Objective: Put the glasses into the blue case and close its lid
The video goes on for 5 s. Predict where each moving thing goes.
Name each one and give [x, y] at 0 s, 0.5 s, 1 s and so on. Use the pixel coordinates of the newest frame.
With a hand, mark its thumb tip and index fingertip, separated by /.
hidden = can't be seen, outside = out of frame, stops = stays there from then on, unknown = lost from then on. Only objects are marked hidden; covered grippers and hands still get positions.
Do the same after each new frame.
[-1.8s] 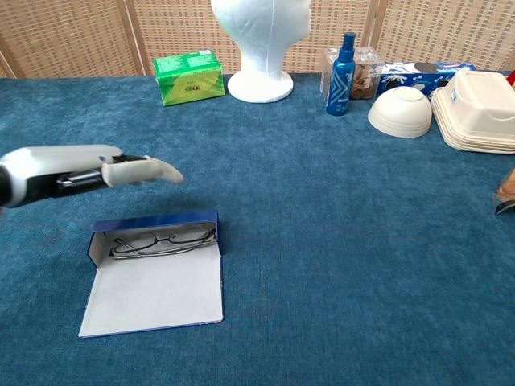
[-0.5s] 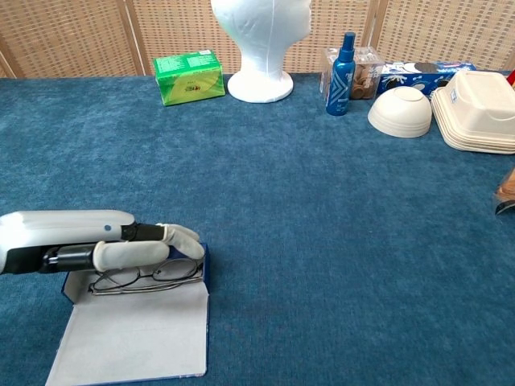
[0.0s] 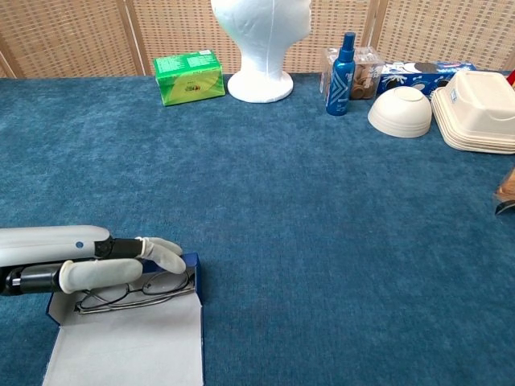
blue glasses case: [126, 327] [126, 331] [124, 345] [117, 349] stops
dark-framed glasses: [135, 294] [138, 297] [134, 311] [127, 321] stops
five-fingered robot hand: [140, 269]/[183, 269] [147, 276]/[190, 276] [144, 299]/[191, 293] [131, 307]/[180, 298] [120, 285]/[170, 267] [80, 267]/[124, 209] [39, 270]/[44, 223] [9, 335]/[15, 267] [0, 374]/[19, 329] [6, 384]/[39, 378] [27, 384]/[64, 368]

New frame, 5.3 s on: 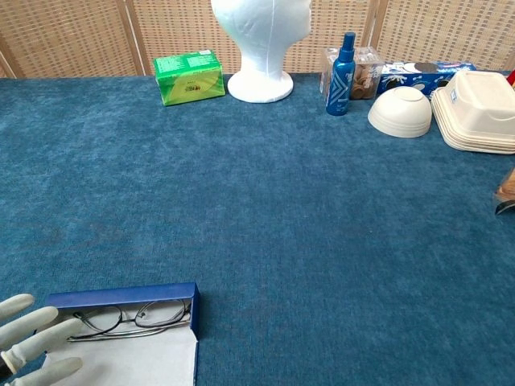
blue glasses case: [117, 349] [117, 349] [118, 347] [120, 343] [123, 339] [128, 332] [140, 323] [144, 312] [142, 313] [137, 308] [135, 299]
dark-framed glasses: [127, 321] [127, 321] [129, 320] [131, 317] [136, 312] [144, 307] [156, 299] [159, 297] [158, 294] [153, 295] [149, 295]
five-fingered robot hand: [44, 384]/[80, 363] [64, 384]/[100, 363] [68, 384]/[99, 370] [64, 384]/[89, 355] [63, 384]/[91, 336] [63, 382]/[97, 316] [71, 374]/[104, 326] [72, 362]/[84, 342] [63, 358]/[73, 345] [52, 340]/[61, 328] [49, 319]/[57, 308]

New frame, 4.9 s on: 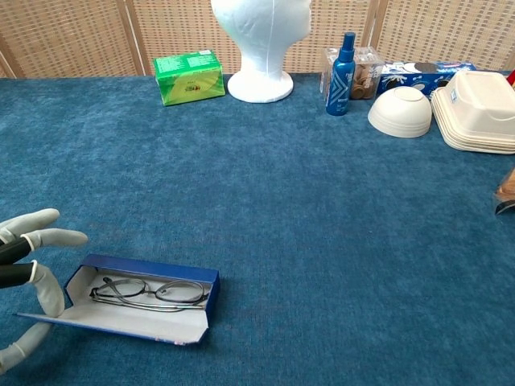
blue glasses case: [134, 300] [136, 295] [138, 289] [139, 277] [141, 269] stops
dark-framed glasses: [149, 295] [149, 292] [149, 288] [146, 280] [144, 274] [143, 273] hidden hidden hidden hidden hidden
five-fingered robot hand: [47, 324]/[55, 314] [59, 299]/[68, 286] [70, 275]/[80, 260] [76, 258]/[87, 242] [83, 247]/[95, 230] [88, 241]/[100, 207] [90, 239]/[99, 177] [92, 230]/[95, 162] [90, 218]/[92, 148] [64, 231]/[78, 153] [35, 259]/[68, 173]

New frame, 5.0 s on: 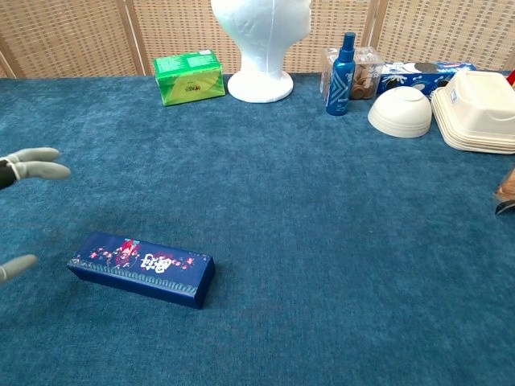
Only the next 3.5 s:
blue glasses case: [142, 269] [142, 269] [146, 266] [156, 253] [157, 219] stops
five-fingered robot hand: [35, 259]/[68, 173] [67, 277]/[117, 199] [102, 285]/[152, 221] [134, 270]/[164, 226] [132, 235]/[159, 184] [91, 222]/[124, 141] outside outside

